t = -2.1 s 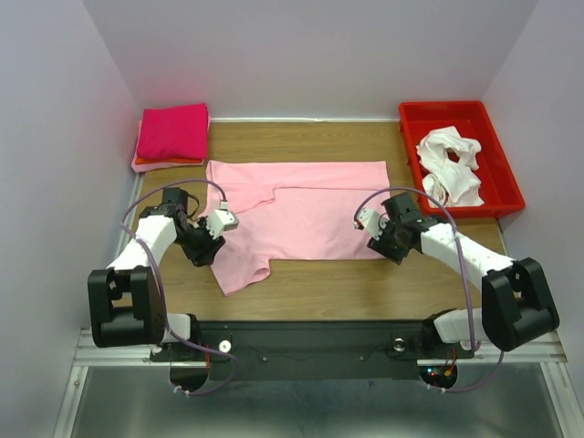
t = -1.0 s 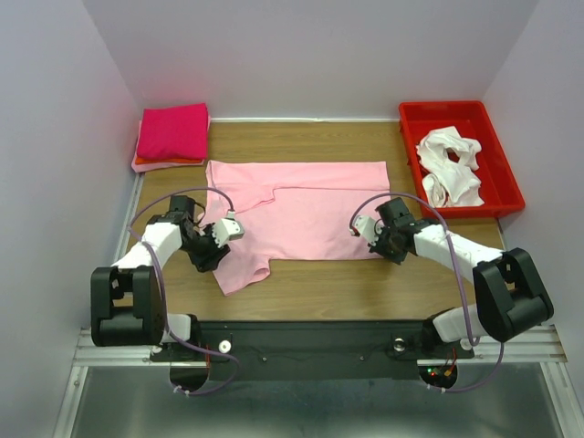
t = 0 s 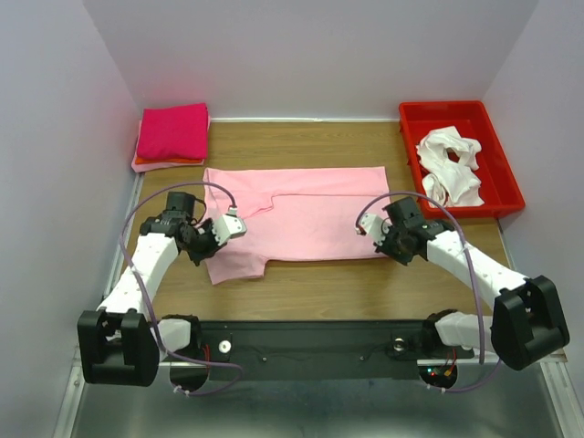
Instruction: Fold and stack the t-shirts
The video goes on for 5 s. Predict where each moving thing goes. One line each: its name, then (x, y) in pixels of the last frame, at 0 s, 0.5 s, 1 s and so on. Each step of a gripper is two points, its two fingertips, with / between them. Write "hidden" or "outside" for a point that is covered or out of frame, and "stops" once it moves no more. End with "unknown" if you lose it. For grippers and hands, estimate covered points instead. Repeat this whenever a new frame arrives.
light pink t-shirt: (292, 218) (296, 208) (297, 201) (297, 200) (297, 199) (297, 199) (297, 199) (299, 206) (299, 216) stops
robot's left gripper: (213, 255)/(213, 255) (213, 226)/(213, 226) (217, 203)/(217, 203) (221, 198)/(221, 198) (212, 189)/(220, 199) (191, 213)/(204, 224) (199, 223)/(206, 230) (202, 236)/(202, 236) (192, 250)/(197, 255) (202, 240)/(207, 246) (210, 242)/(215, 246)
robot's right gripper: (399, 254)/(399, 254) (394, 229)/(394, 229) (393, 208)/(393, 208) (391, 200)/(391, 200) (384, 202)/(393, 185) (385, 211)/(396, 201) (385, 222)/(396, 215) (392, 223)/(392, 223) (394, 240)/(404, 232) (339, 205)/(348, 201) (277, 225)/(288, 225)

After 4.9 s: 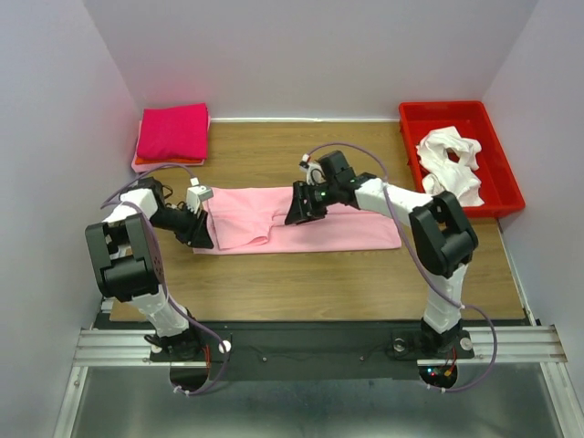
robot's left gripper: (209, 241)/(214, 246) (214, 241)/(219, 245) (220, 243)/(224, 247) (223, 237)/(223, 237) (224, 206)/(226, 208) (213, 202)/(216, 204) (210, 232)/(212, 234) (210, 233)/(212, 234) (209, 233)/(211, 235) (213, 231)/(217, 233) (219, 232)/(224, 233)
robot's right gripper: (285, 223)/(295, 222) (264, 231)/(274, 234) (261, 237)/(269, 239) (260, 234)/(261, 235) (258, 213)/(268, 219) (269, 207)/(279, 212) (275, 215)/(285, 200) (264, 232)/(269, 206) (262, 211)/(273, 189) (271, 217)/(286, 199) (271, 219)/(283, 208)

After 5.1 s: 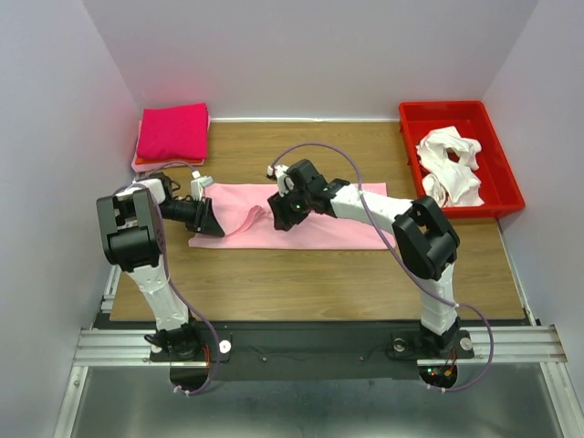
robot's left gripper: (221, 233)/(225, 234) (226, 220)/(226, 220) (228, 199)/(228, 199) (223, 187)/(227, 186) (219, 185)/(220, 185) (224, 198)/(225, 198) (223, 205)/(223, 205) (220, 169)/(220, 169) (237, 209)/(237, 209) (258, 166)/(258, 166) (263, 157)/(263, 157)
robot's right gripper: (275, 227)/(285, 219) (279, 240)/(286, 235) (279, 240)/(286, 235) (278, 241)/(285, 236) (272, 228)/(278, 225) (246, 208)/(248, 207) (258, 207)/(261, 207) (315, 175)/(324, 172) (354, 217)/(358, 214) (326, 256)/(331, 252) (326, 252)/(331, 249)

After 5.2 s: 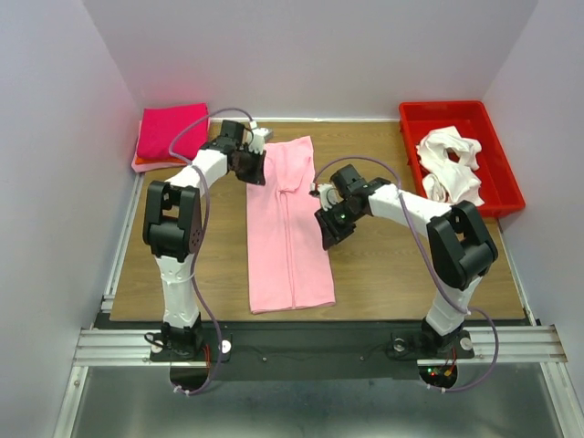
light pink t-shirt: (288, 226) (290, 222) (291, 210) (294, 200) stops
robot's left gripper: (265, 183)/(265, 183) (268, 195)/(268, 195) (276, 178)/(276, 178) (281, 169)/(281, 169) (261, 138)/(280, 149) (226, 140)/(249, 166) (258, 261)/(259, 278) (261, 267)/(260, 283) (264, 263)/(263, 273) (265, 269)/(265, 269) (268, 262)/(268, 262)
robot's right gripper: (324, 248)/(328, 245) (301, 203)/(307, 201) (311, 187)/(317, 187) (317, 179)/(323, 179) (313, 159)/(333, 154) (332, 200)/(348, 178) (332, 283)/(333, 261) (323, 279)/(323, 263) (321, 273)/(321, 267) (325, 271)/(325, 271) (325, 266)/(325, 266)

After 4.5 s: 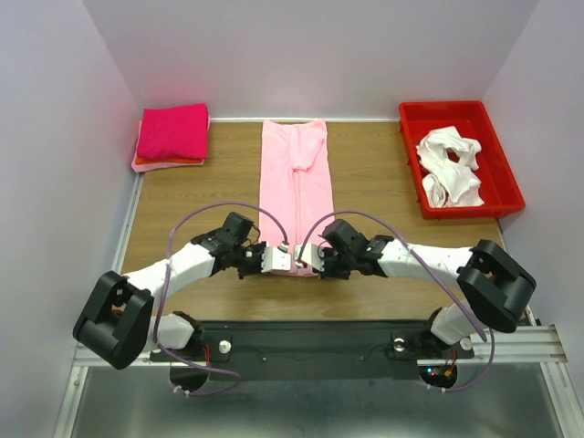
light pink t-shirt: (296, 199) (296, 197) (296, 186) (295, 181) (295, 176) (293, 175) (293, 175) (293, 177) (295, 185) (297, 206) (297, 209)
robot's left gripper: (265, 269)/(265, 269) (268, 262)/(268, 262) (267, 226)/(267, 226) (268, 192)/(268, 192) (266, 187)/(266, 187) (258, 163)/(261, 174) (252, 179)/(256, 189) (265, 209)/(269, 217) (269, 228)/(271, 233) (264, 219)/(267, 231) (259, 199)/(263, 209)
robot's right gripper: (325, 271)/(325, 271) (325, 266)/(325, 266) (322, 225)/(322, 225) (320, 193)/(320, 193) (316, 185)/(316, 185) (319, 184)/(321, 170) (322, 179)/(325, 173) (316, 210)/(319, 207) (320, 225)/(323, 222) (322, 216)/(328, 210) (324, 209)/(332, 201)

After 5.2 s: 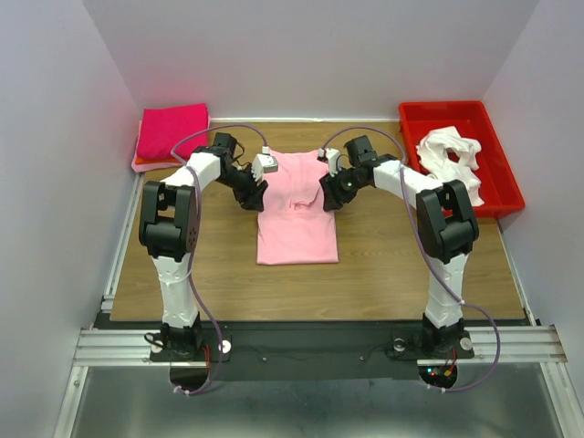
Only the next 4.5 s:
robot's left gripper: (260, 199)/(264, 210) (266, 205)/(270, 216) (268, 214)/(269, 215) (268, 216)/(268, 216) (268, 215)/(268, 215) (269, 215)/(269, 215) (268, 212)/(268, 212) (268, 207)/(268, 207) stops

